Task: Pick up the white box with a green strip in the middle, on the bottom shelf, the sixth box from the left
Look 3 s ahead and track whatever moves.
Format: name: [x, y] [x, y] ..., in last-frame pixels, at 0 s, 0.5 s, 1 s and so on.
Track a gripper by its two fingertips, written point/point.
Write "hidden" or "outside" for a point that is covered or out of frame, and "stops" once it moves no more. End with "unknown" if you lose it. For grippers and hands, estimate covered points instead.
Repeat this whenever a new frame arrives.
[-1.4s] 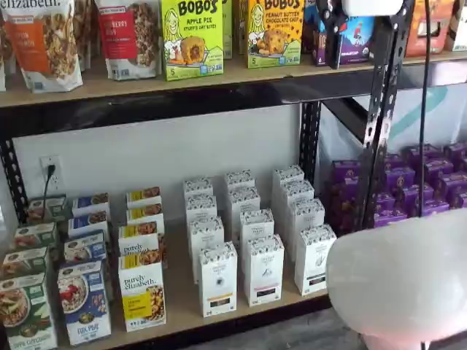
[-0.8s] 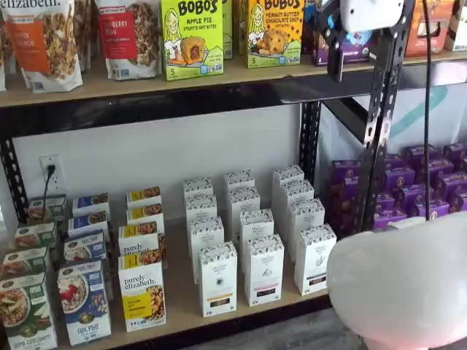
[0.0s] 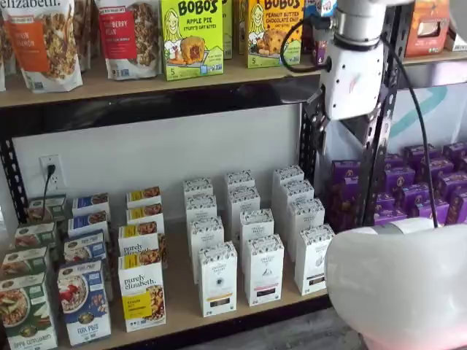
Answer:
white gripper with black fingers: [322, 154]/[366, 151] [318, 183]/[359, 179] [315, 209]/[354, 203] [316, 228]/[351, 222] [312, 241]/[344, 235] [302, 242]/[335, 236] [296, 239]/[330, 232]

